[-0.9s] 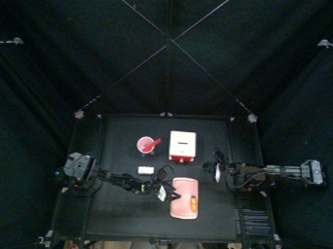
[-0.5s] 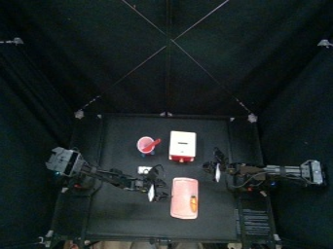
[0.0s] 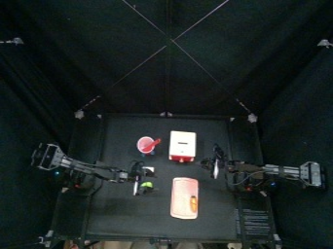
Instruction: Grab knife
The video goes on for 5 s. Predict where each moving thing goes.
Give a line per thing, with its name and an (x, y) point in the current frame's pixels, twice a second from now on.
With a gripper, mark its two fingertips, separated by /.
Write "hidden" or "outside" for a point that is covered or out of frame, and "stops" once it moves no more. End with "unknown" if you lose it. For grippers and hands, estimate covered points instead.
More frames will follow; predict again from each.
robot's left gripper: (157, 176)/(156, 188) (137, 164)/(135, 176) (131, 159)/(130, 171) stops
robot's right gripper: (198, 163)/(198, 163) (192, 157)/(192, 157) (178, 143)/(178, 143) (171, 131)/(171, 131) (168, 124)/(168, 124) (160, 132)/(160, 132) (158, 135)/(162, 134) (156, 141)/(162, 138) (153, 146)/(159, 142) stops

